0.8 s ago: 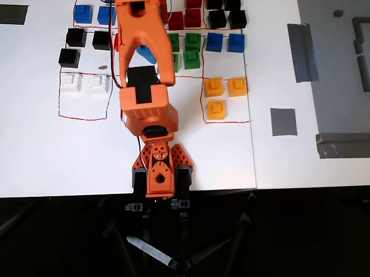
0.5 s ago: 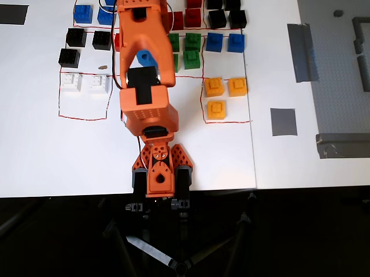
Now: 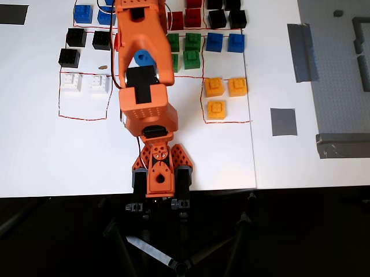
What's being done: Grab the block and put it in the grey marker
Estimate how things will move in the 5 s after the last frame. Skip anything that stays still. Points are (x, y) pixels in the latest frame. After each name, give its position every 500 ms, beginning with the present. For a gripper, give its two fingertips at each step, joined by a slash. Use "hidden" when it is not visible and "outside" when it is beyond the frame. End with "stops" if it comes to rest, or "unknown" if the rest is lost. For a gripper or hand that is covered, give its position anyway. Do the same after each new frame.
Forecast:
white block: (71, 82) (71, 82) (71, 82) (71, 82) (71, 82) (71, 82) (71, 82) hidden hidden (73, 75) (103, 71)
orange and blue gripper: (150, 66)/(156, 45) (110, 73)/(117, 52) (77, 79)/(84, 59) (66, 83)/(73, 62) (56, 87)/(63, 65) (50, 90)/(57, 67) (59, 91)/(65, 68) (68, 92)/(72, 71) (71, 90)/(74, 73) (71, 86)/(75, 70) (103, 78)/(103, 63)

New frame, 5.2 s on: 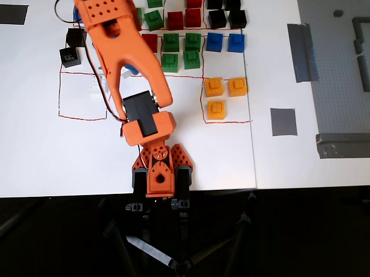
white block: (123, 69) hidden hidden hidden hidden hidden hidden (287, 121) stops
orange and blue gripper: (125, 75)/(122, 60) (191, 83)/(190, 68) (257, 90)/(258, 76) (277, 111)/(276, 96) (291, 127)/(290, 113) (289, 128)/(289, 114) (290, 128)/(293, 110) (270, 116)/(277, 97) (219, 72)/(226, 55) (172, 60)/(175, 46) (157, 59)/(154, 47)

